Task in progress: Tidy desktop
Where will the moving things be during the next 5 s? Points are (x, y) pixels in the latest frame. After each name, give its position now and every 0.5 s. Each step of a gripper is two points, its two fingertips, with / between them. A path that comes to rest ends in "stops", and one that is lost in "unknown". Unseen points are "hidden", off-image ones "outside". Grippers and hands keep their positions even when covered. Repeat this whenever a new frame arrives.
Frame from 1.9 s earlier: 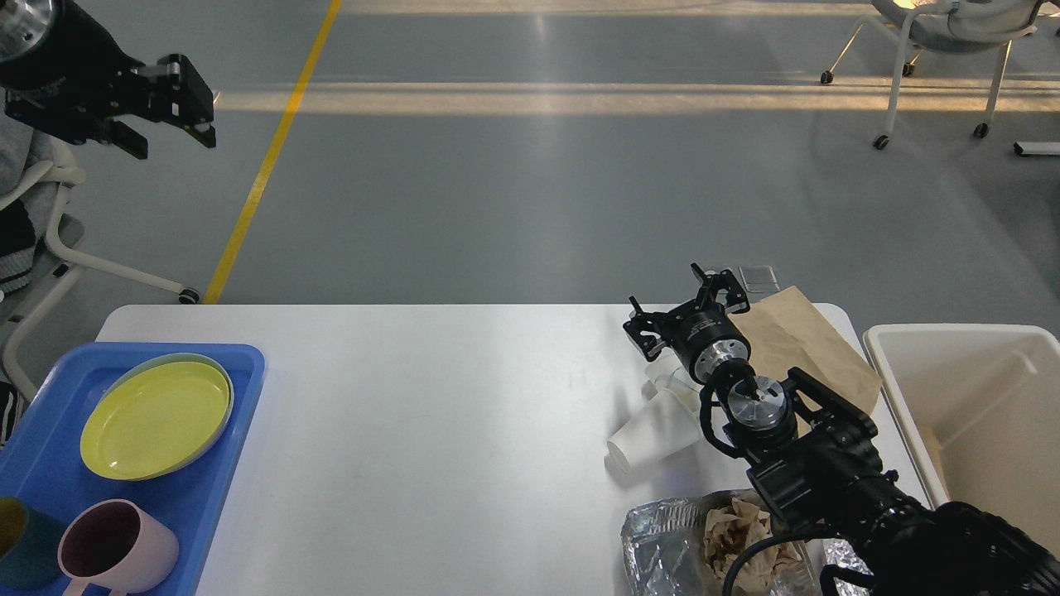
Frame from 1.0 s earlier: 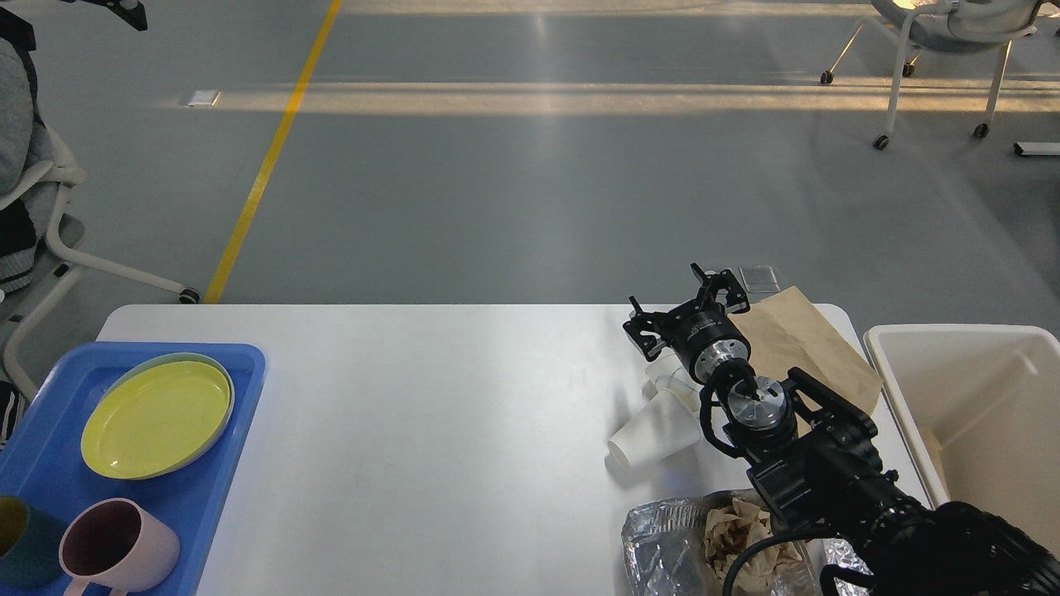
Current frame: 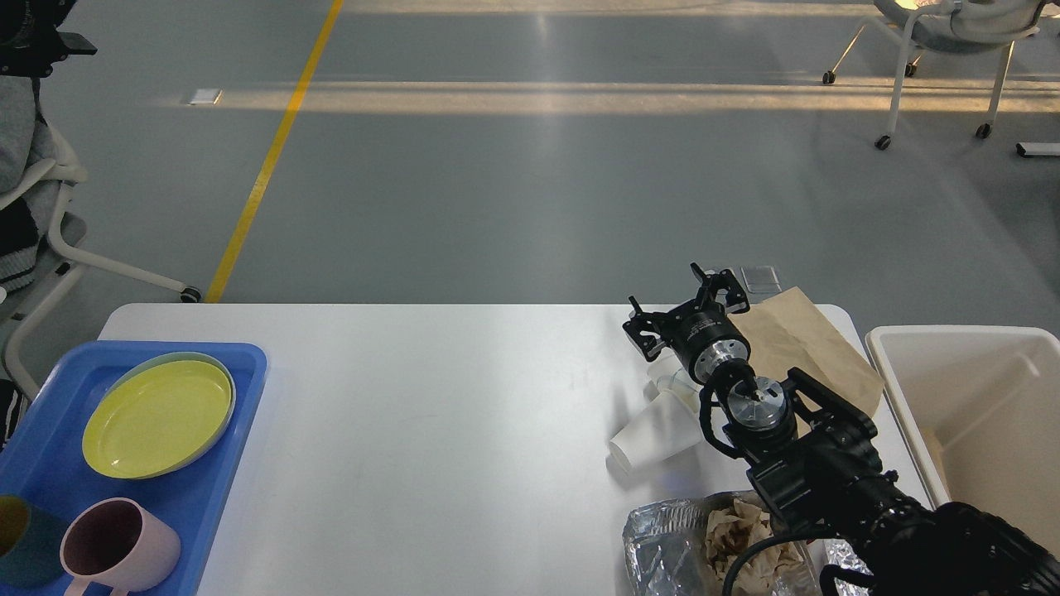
robot's left gripper: outside/(87, 44) outside/(86, 76) outside/(69, 71) (139, 58)/(186, 127) (237, 91)/(282, 152) (309, 105)/(349, 165) (335, 112)/(376, 171) (332, 143)/(381, 193) (321, 212)/(374, 252) (282, 211)/(343, 244) (283, 211)/(343, 245)

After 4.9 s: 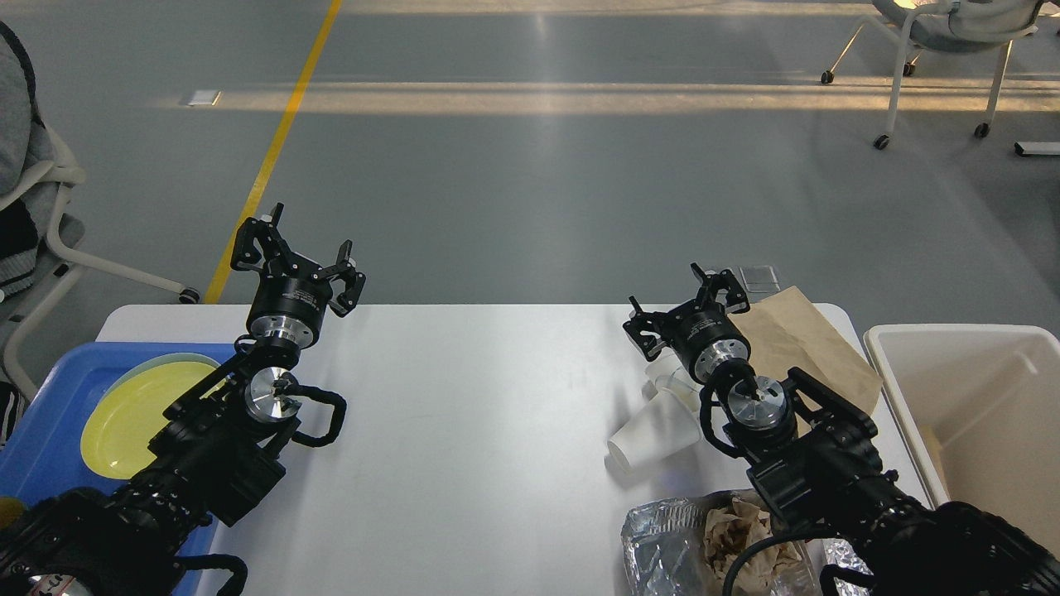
robot's right gripper: (691, 267)/(635, 296) (691, 267)/(635, 296) (687, 267)/(633, 298) (693, 245)/(637, 276) (715, 235)/(659, 266) (724, 217)/(667, 249) (748, 195)/(699, 245) (706, 209)/(717, 273) (721, 118)/(764, 182) outside/(815, 34) (725, 19)/(804, 65)

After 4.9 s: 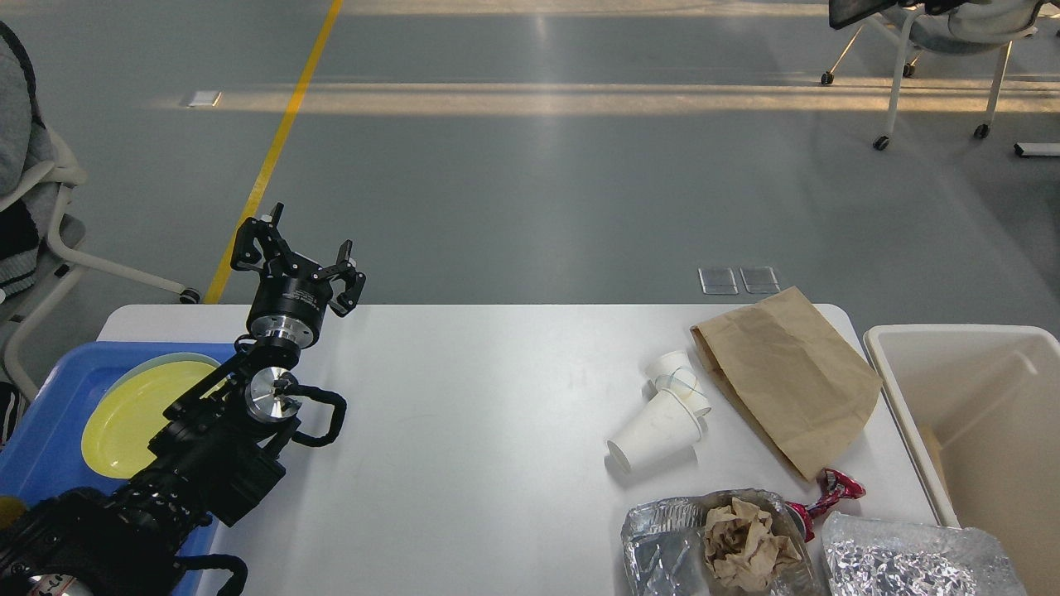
brown paper bag: (788, 379) (788, 379) (788, 379) (787, 377) (782, 372) (774, 296) (706, 108) (651, 27) (753, 131) (889, 271) (1008, 415)
robot's right gripper: outside/(805, 24) (785, 239)/(853, 258) (821, 327)/(887, 334) (845, 362)/(862, 364) (850, 368)/(850, 368) (817, 267)/(817, 267) (792, 55)/(792, 55) outside (895, 151)/(895, 151) outside outside

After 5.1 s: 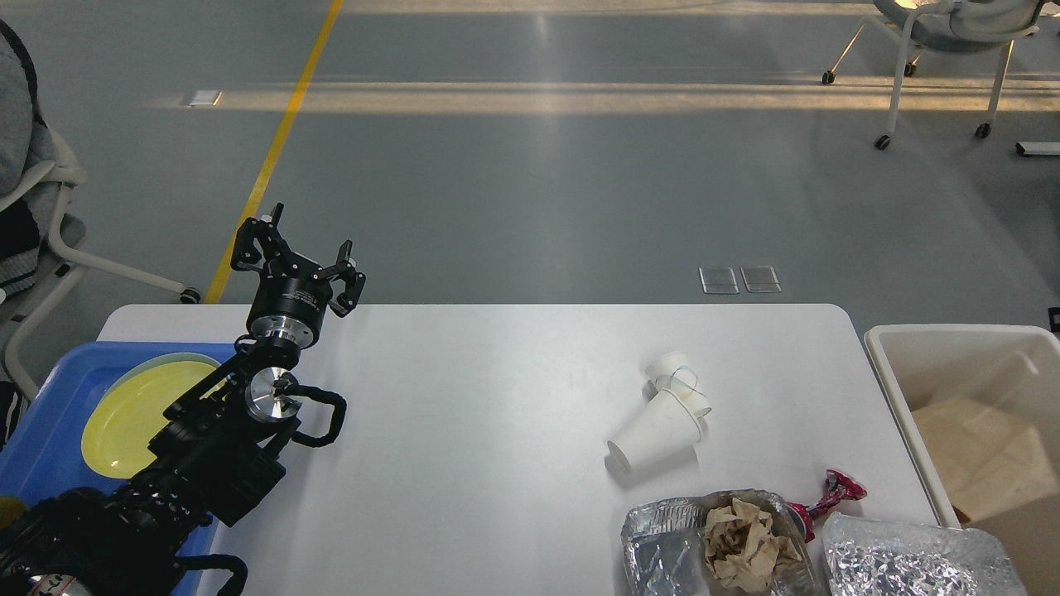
crushed red can: (823, 503) (823, 503) (823, 503) (823, 503) (823, 503) (823, 503) (823, 503) (823, 503) (823, 503) (816, 496) (802, 386)
robot's right gripper: (1054, 321)/outside (927, 251)/(1008, 266) outside/(914, 38) outside (822, 312)/(893, 329) (820, 403)/(887, 423) (802, 439)/(867, 467) (805, 460)/(869, 487) (805, 467)/(858, 490) (815, 471)/(846, 484) (802, 361)/(832, 374)

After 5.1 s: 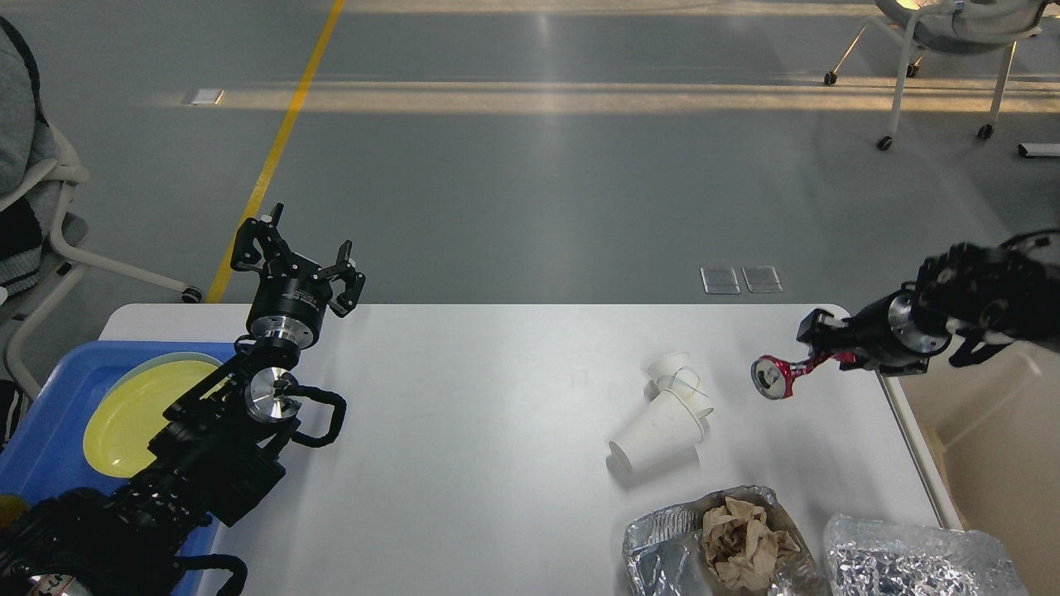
crushed red can: (800, 368) (850, 104) hidden (883, 208) (962, 326) (976, 422) hidden hidden hidden hidden hidden
robot's right gripper: (809, 325)/(839, 339) (849, 13)/(884, 34) outside (877, 205)/(911, 220) (996, 313)/(1048, 325) (987, 320)/outside (879, 244)/(954, 266) (799, 104)/(880, 136) (793, 181)/(870, 211) (825, 399)/(898, 424) (834, 467)/(901, 500)

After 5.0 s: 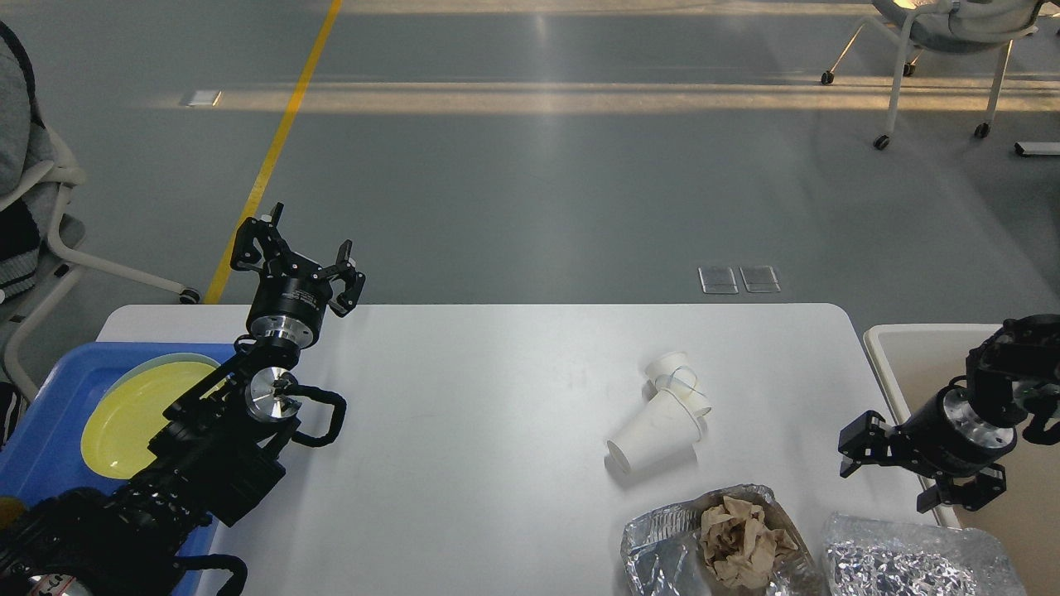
crinkled silver foil sheet: (919, 563) (919, 563) (918, 562) (910, 519) (959, 439) (981, 209) hidden (989, 50) (1028, 285) (1024, 412) (989, 488)
robot's right gripper: (835, 466)/(903, 499) (810, 503)/(861, 553) (818, 498)/(845, 527) (824, 518)/(824, 518) (873, 436)/(873, 436) (887, 172)/(887, 172) outside (917, 77)/(917, 77) (954, 310)/(954, 310) (948, 365)/(1006, 402) (924, 342)/(984, 386)

